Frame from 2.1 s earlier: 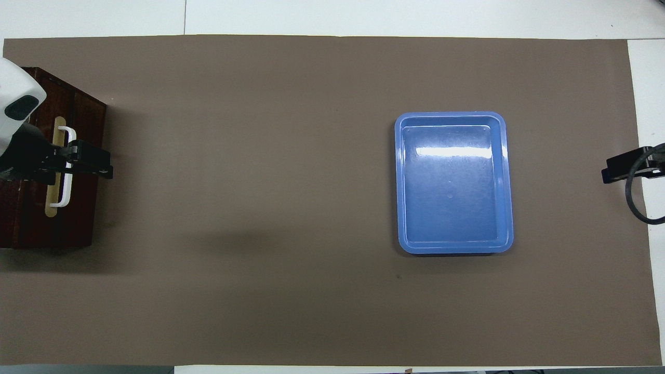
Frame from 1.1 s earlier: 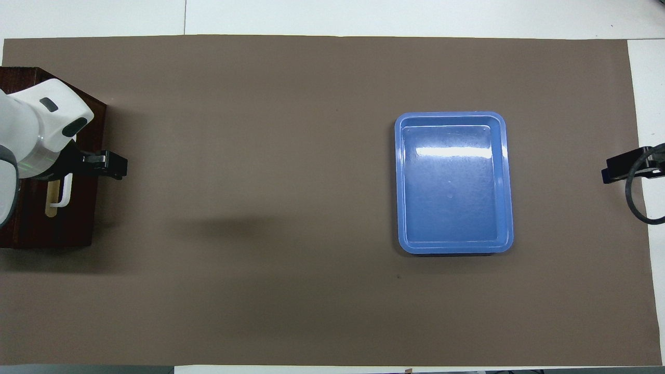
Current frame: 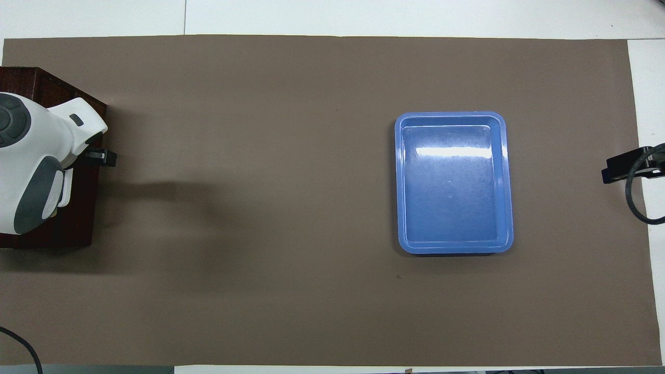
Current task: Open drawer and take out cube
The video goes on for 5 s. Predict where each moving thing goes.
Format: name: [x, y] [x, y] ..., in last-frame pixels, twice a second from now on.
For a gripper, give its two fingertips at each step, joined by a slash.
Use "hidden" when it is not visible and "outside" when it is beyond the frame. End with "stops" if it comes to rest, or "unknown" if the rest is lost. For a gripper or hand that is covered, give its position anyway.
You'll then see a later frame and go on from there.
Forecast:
wooden drawer with white handle: [19, 163] [20, 163] [38, 163] [66, 163] [73, 163] stops
robot's left gripper: [101, 161]/[52, 155] [114, 167]/[67, 161] [138, 167]/[93, 159] [163, 173]/[120, 163] [166, 172]/[121, 162] [164, 157]/[114, 155] [84, 135]/[36, 161] [40, 130]/[20, 176] [48, 137]/[47, 181] [59, 144]/[61, 186] [69, 148]/[72, 189]

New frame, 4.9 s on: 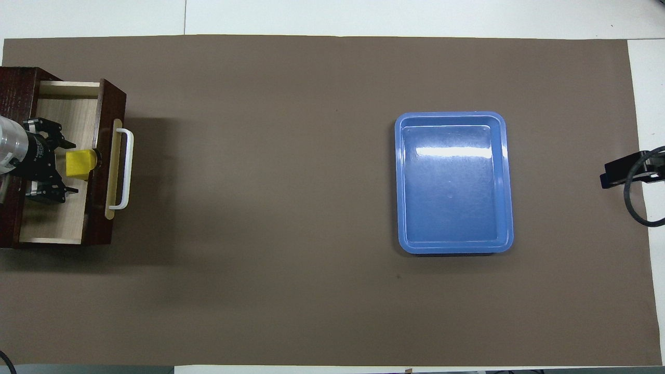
yellow cube: [81, 163] [79, 166] [61, 145] [167, 145] [265, 169] [276, 169] stops
robot's left gripper: [69, 148]/[72, 189] [73, 157]/[75, 181] [50, 135]/[54, 162] [154, 121]/[154, 150] [270, 161]/[269, 187] [264, 156]/[267, 182] [262, 155]/[267, 181] [263, 152]/[268, 179] [262, 152]/[267, 178] [263, 153]/[268, 179] [264, 158]/[269, 184]
robot's right gripper: outside/[607, 181] outside/[606, 181] [664, 178]/[604, 180] [634, 187]/[579, 176] [544, 211]/[505, 179] [427, 204]/[407, 163] [354, 213]/[343, 172] [319, 199]/[311, 157] [297, 190]/[289, 147] [286, 197]/[277, 154] [283, 184]/[278, 159]

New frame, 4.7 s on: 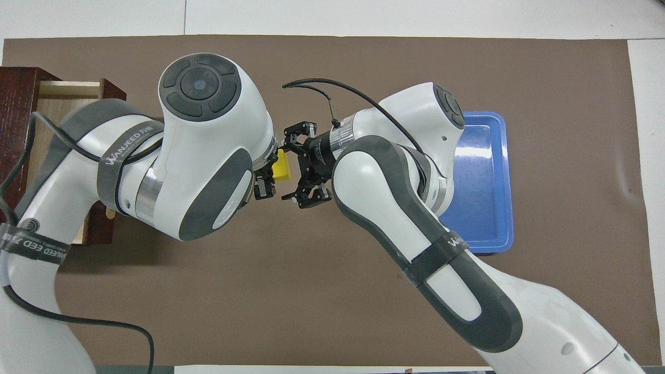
wooden drawer with white handle: [73, 163] [73, 163] [73, 163] [73, 163] [73, 163] [69, 163] [42, 163] [19, 163] stops
yellow cube: [276, 166] [278, 169] [279, 170] [283, 167] [332, 142] [405, 128] [433, 156] [457, 181] [458, 188] stops
robot's left gripper: [263, 154]/[268, 180] [264, 158]/[269, 184] [263, 155]/[269, 184] [224, 139]/[230, 182] [159, 160]/[156, 202] [112, 156]/[102, 198] [62, 151]/[47, 193] [52, 149]/[39, 190] [113, 115]/[104, 163] [161, 152]/[116, 186] [77, 175]/[15, 186]
robot's right gripper: [285, 196]/[277, 155] [283, 184]/[279, 159] [283, 184]/[278, 158] [288, 184]/[283, 159] [341, 151]/[337, 125] [411, 140]/[407, 116] [443, 172]/[438, 151] [460, 192]/[457, 171] [460, 200]/[457, 179] [461, 206]/[456, 175] [473, 205]/[463, 168]

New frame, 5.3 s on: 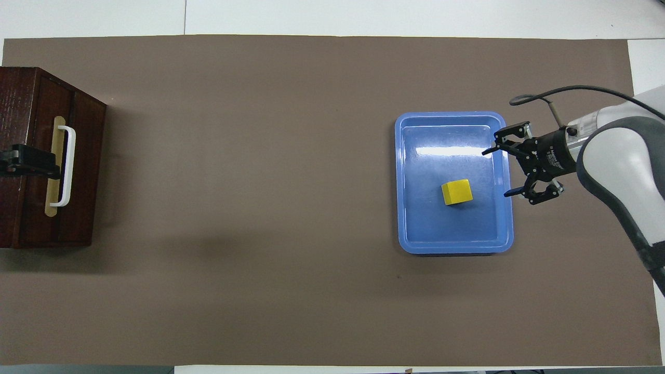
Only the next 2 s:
robot's left gripper: [51, 173]/outside [84, 178]/[28, 182] [84, 179]/[26, 183] [89, 180]/[32, 184] [90, 181]/[34, 184]
robot's right gripper: [502, 192]/[483, 154] [576, 160]/[533, 139] [662, 184]/[602, 184] [649, 191]/[592, 192] [660, 176]/[601, 177]

